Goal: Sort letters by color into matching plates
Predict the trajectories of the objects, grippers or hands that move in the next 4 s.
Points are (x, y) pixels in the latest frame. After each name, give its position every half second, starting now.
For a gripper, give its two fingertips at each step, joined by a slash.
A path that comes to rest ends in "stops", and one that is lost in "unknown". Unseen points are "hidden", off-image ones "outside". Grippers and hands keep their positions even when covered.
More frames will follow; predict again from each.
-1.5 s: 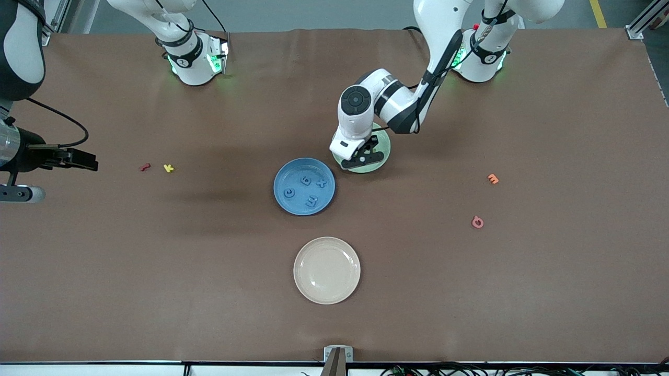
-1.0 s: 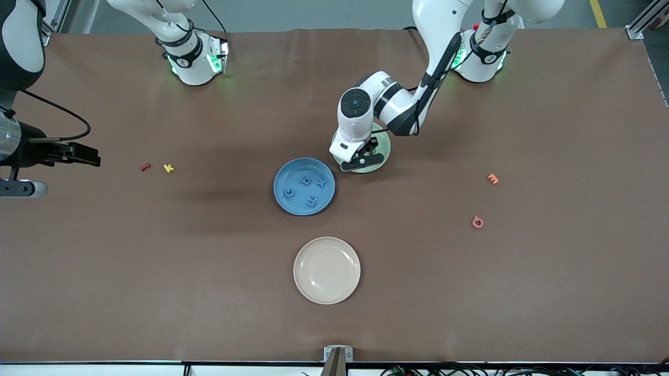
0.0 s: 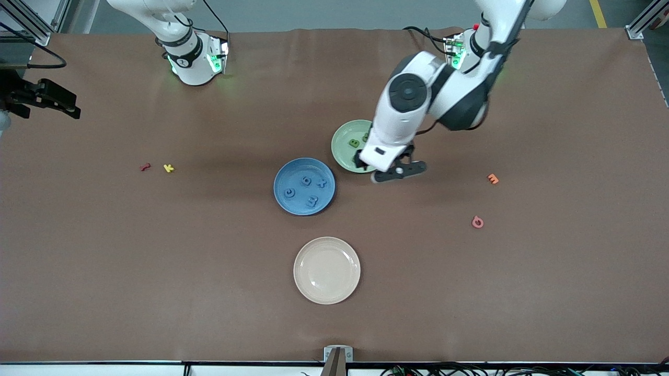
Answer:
robot's left gripper: (364, 168)/(392, 161) (433, 153)/(468, 148) (512, 134)/(549, 132) (556, 131)/(595, 131) (569, 151)/(610, 150) (570, 149)/(611, 149) (566, 147)/(609, 147) (567, 146)/(610, 147) (555, 144)/(598, 146)
robot's right gripper: (31, 115)/(78, 115) (28, 110)/(73, 110) (29, 110)/(73, 109) (32, 106)/(76, 106) (31, 101)/(74, 101) (33, 101)/(76, 102) stops

